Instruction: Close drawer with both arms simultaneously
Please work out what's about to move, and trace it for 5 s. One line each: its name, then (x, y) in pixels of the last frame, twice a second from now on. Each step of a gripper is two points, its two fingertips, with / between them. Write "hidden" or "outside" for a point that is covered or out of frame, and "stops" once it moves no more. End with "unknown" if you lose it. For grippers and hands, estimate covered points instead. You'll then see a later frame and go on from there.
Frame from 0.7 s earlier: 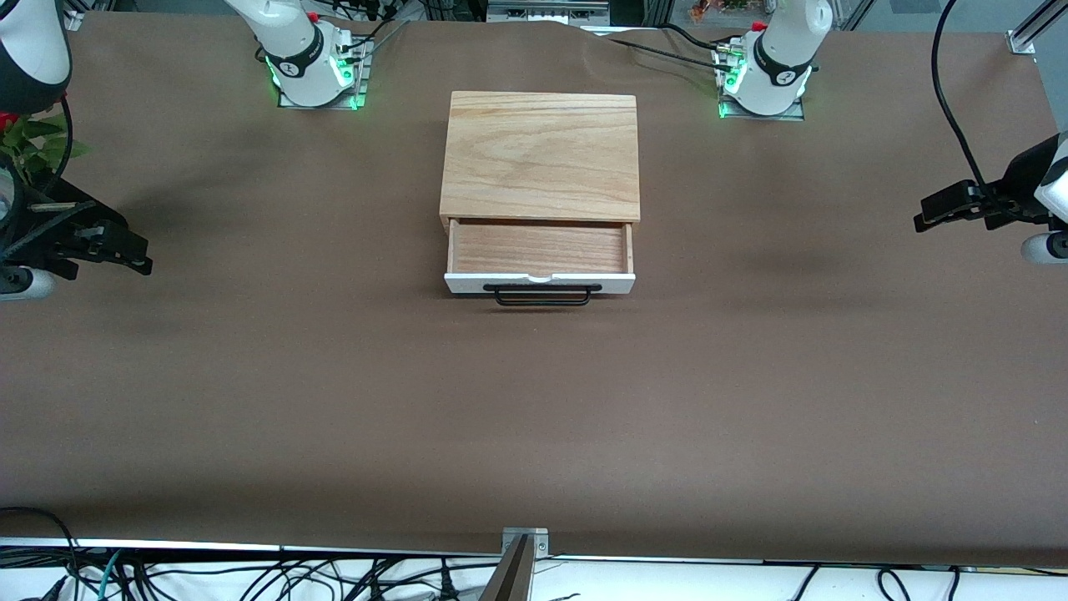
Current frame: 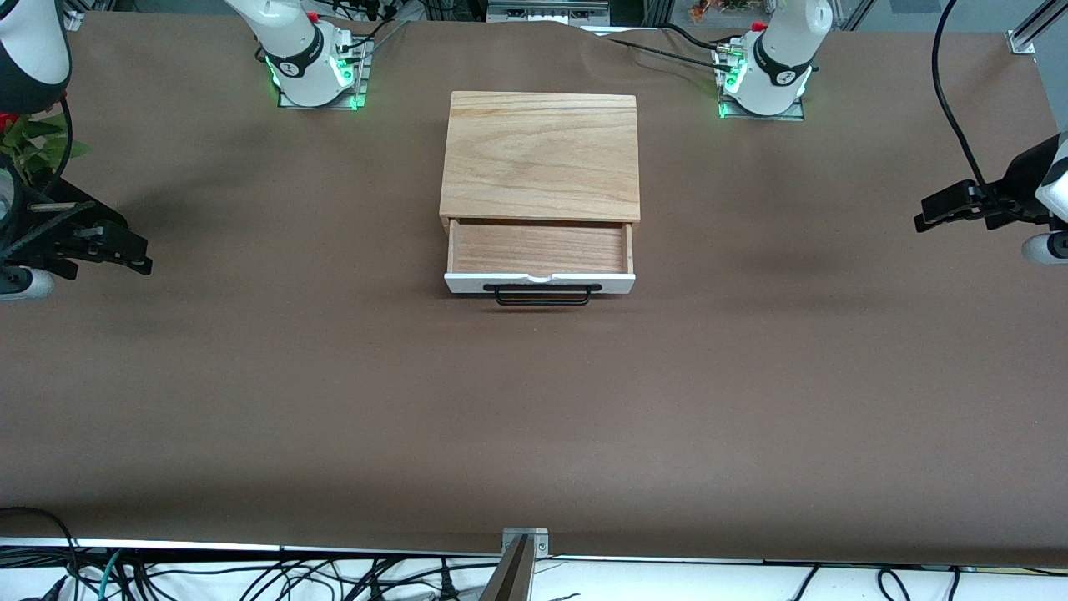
robot's left gripper: (919, 225)/(984, 222) (926, 225)/(992, 222) (944, 226)/(1009, 220) (943, 228)/(1008, 222) (946, 228)/(1012, 222) (928, 238)/(989, 229) (853, 265)/(901, 256) (778, 291)/(820, 279) (704, 326)/(740, 314) (629, 331)/(669, 322) (586, 306)/(626, 299)
robot's right gripper: (78, 273)/(146, 269) (78, 272)/(146, 268) (78, 269)/(146, 265) (78, 269)/(146, 265) (78, 269)/(146, 265) (79, 269)/(147, 265) (81, 269)/(148, 265) (153, 284)/(212, 275) (309, 328)/(358, 311) (396, 333)/(441, 314) (439, 312)/(483, 295)

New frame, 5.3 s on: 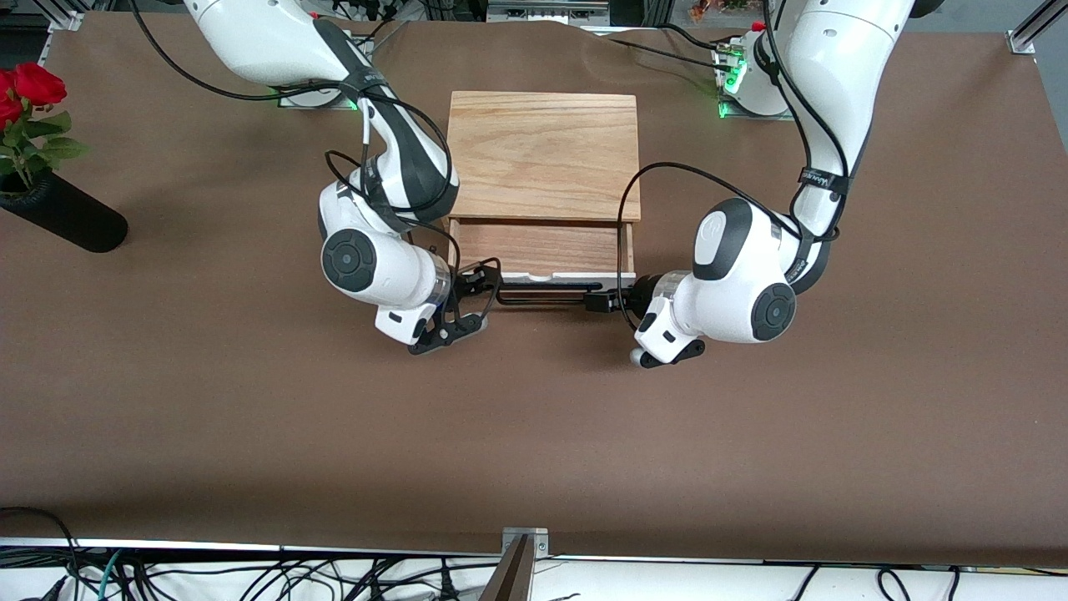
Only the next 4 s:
white-fronted wooden drawer: (539, 257) (539, 249) (539, 238) (539, 231) stops
robot's left gripper: (585, 297)/(626, 290) (581, 285)/(623, 279) (573, 266)/(615, 262) (573, 241)/(616, 239) (578, 245)/(621, 241) (688, 281)/(735, 274) (836, 260)/(890, 245) (906, 225)/(960, 206) (925, 205)/(981, 182)
robot's right gripper: (452, 306)/(494, 288) (460, 294)/(502, 274) (466, 272)/(508, 251) (470, 247)/(510, 227) (476, 244)/(515, 224) (469, 262)/(510, 241) (388, 312)/(436, 293) (264, 342)/(316, 333) (113, 311)/(177, 311)

